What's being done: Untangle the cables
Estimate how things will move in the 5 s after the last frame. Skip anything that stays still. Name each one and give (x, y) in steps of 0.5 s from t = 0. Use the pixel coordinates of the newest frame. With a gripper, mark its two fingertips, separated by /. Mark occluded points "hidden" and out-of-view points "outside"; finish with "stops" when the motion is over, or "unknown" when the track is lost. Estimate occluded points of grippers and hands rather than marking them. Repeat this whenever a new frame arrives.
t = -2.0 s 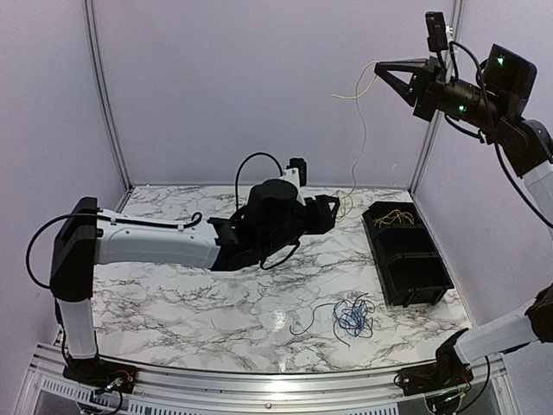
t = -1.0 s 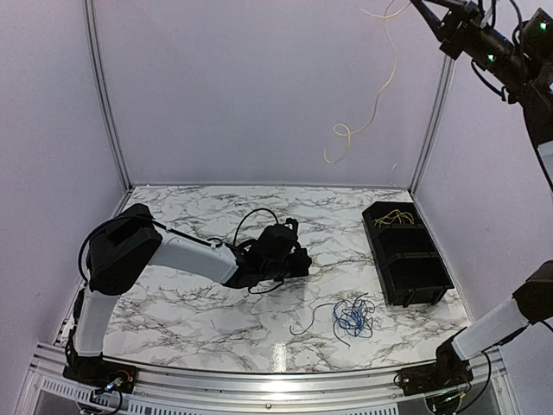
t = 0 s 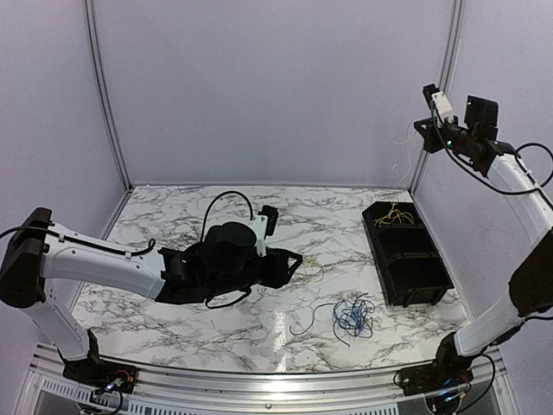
long yellow cable: (400, 179) (398, 207) (397, 212) (396, 217) (397, 216) (393, 218) (391, 219) (391, 219) (391, 220) stops
robot's left gripper: (287, 257)/(301, 259) (280, 256)/(294, 257) (277, 261)/(291, 262) (275, 266)/(289, 267) (278, 268)/(294, 268) (282, 270)/(298, 270) (281, 272)/(297, 273) (282, 273)/(298, 274) (283, 276)/(299, 277) (287, 276)/(302, 276) (278, 270)/(293, 268)
robot's right gripper: (415, 125)/(415, 125) (417, 162)/(417, 162) (407, 199)/(407, 199) (407, 213)/(409, 212) (411, 188)/(422, 184) (397, 216)/(405, 209) (395, 223)/(401, 217) (396, 226)/(402, 219) (397, 222)/(400, 219) (393, 223)/(396, 221) (392, 226)/(393, 224)

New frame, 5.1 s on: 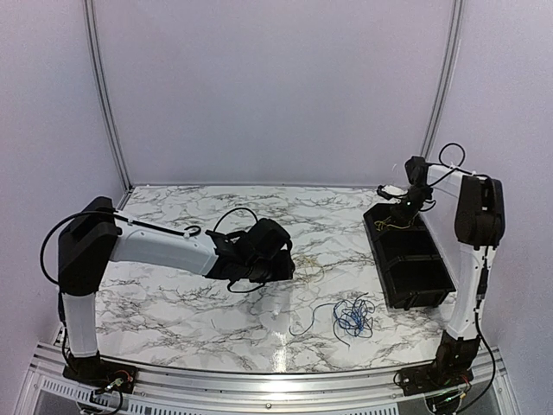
short yellow cable: (308, 268) (308, 268) (313, 258) (327, 226) (336, 231) (334, 233) (334, 234) (338, 229) (361, 208) (384, 204) (398, 214)
robot's left gripper: (277, 269)/(292, 267) (291, 267)/(303, 265) (307, 249)/(307, 249) (322, 217)/(322, 217) (330, 221)/(331, 221) (329, 223)/(330, 223) (329, 222)/(329, 222) (320, 221)/(324, 221) (290, 275)/(294, 275) (276, 271)/(282, 271) (276, 278)/(283, 278)
robot's right gripper: (392, 224)/(396, 221) (405, 178)/(413, 171) (378, 209)/(382, 197) (351, 204)/(351, 189) (338, 208)/(337, 196) (333, 213)/(332, 205) (335, 218)/(333, 210) (333, 205)/(333, 205) (366, 162)/(366, 162) (400, 178)/(400, 178) (415, 191)/(415, 191)

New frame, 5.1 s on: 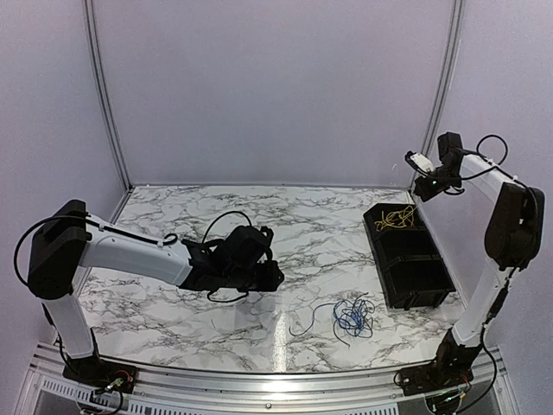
robot's left gripper: (276, 278)/(283, 278) (278, 281)/(285, 281) (281, 280)/(291, 281) (273, 237)/(309, 246) (265, 229)/(302, 242) (250, 240)/(289, 247) (266, 243)/(300, 252) (276, 250)/(308, 259) (287, 251)/(317, 259) (348, 211)/(373, 219) (362, 233)/(376, 237)
robot's right gripper: (416, 193)/(416, 193) (411, 216)/(411, 216) (409, 218)/(410, 218) (424, 192)/(434, 186) (419, 221)/(428, 212) (428, 204)/(437, 193) (406, 212)/(414, 203) (428, 226)/(436, 214) (435, 219)/(445, 210) (425, 199)/(436, 192) (428, 201)/(437, 192)

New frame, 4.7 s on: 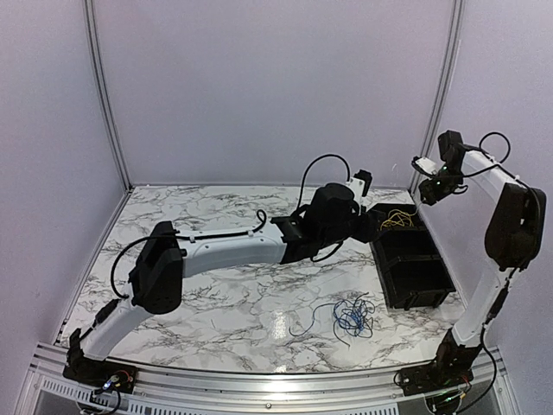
short yellow cable: (401, 218) (400, 218) (396, 215) (392, 216) (386, 218) (387, 220) (388, 220) (388, 220) (388, 220) (395, 219) (396, 220)
robot's left gripper: (364, 211)/(383, 218) (356, 243)/(371, 248) (348, 248)/(365, 254) (331, 260)/(350, 266) (312, 258)/(334, 264) (302, 261)/(325, 265) (288, 258)/(311, 261) (280, 263)/(304, 266) (279, 265)/(303, 268) (287, 263)/(312, 267) (269, 267)/(307, 269)
robot's right gripper: (423, 201)/(434, 195) (432, 199)/(441, 188) (416, 188)/(426, 177) (392, 190)/(401, 179) (336, 185)/(349, 170) (340, 156)/(352, 143) (374, 195)/(381, 186) (377, 216)/(386, 209) (377, 218)/(379, 217) (403, 207)/(403, 207) (407, 190)/(416, 184)

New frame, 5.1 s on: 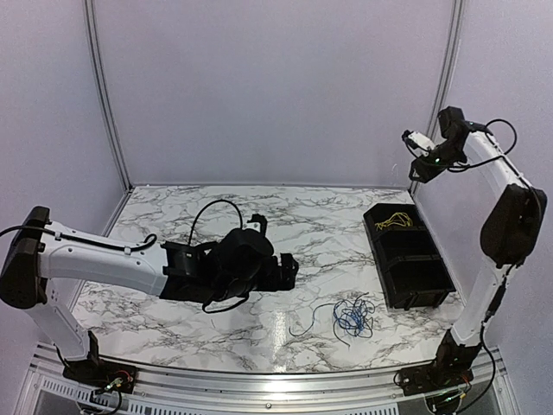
blue cable: (337, 317) (337, 317) (337, 317) (336, 313) (327, 287) (299, 229) (287, 180) (299, 181) (302, 218) (303, 201) (307, 177)
tangle of blue and black cables: (353, 317) (353, 317) (353, 317) (353, 317) (346, 315) (305, 300) (265, 268) (279, 265) (307, 300) (302, 298) (297, 296)
robot's left gripper: (260, 267)/(297, 266) (244, 252)/(283, 253) (221, 253)/(259, 252) (188, 244)/(226, 238) (188, 242)/(218, 243) (254, 237)/(285, 255) (282, 249)/(301, 257) (273, 295)/(294, 310) (286, 276)/(316, 295) (283, 249)/(309, 259) (294, 255)/(305, 260)
robot's right gripper: (410, 178)/(419, 172) (356, 266)/(355, 252) (328, 316)/(317, 299) (316, 326)/(308, 317) (280, 249)/(280, 249) (277, 164)/(277, 164) (295, 79)/(295, 79) (298, 101)/(298, 101) (285, 140)/(285, 140) (286, 123)/(286, 123) (283, 102)/(283, 102)

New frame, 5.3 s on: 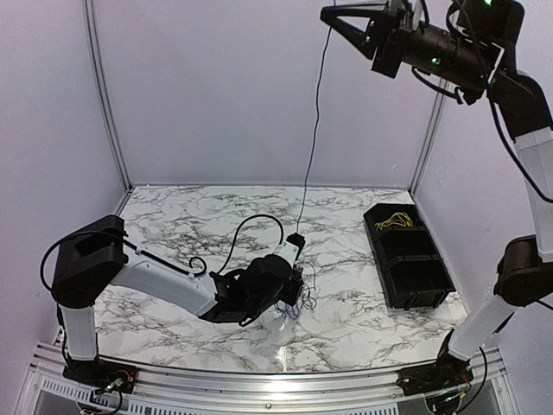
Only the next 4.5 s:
blue cable: (310, 160) (374, 120) (412, 110) (410, 150) (424, 181) (422, 208) (412, 230) (410, 239) (410, 245) (409, 245)
tangle of blue and black cables: (294, 295) (291, 302) (289, 306) stops
robot's left gripper: (295, 268)/(301, 271) (279, 296)/(285, 299) (270, 289)/(282, 295) (270, 284)/(286, 292) (265, 285)/(282, 293) (263, 286)/(280, 294) (260, 288)/(277, 296) (261, 291)/(278, 298) stops
robot's right gripper: (324, 12)/(324, 12) outside outside (428, 55)/(428, 55) (447, 95)/(447, 95) (444, 127)/(444, 127) (431, 174)/(431, 174) (416, 217)/(416, 217) (425, 214)/(425, 214) (424, 213)/(424, 213)

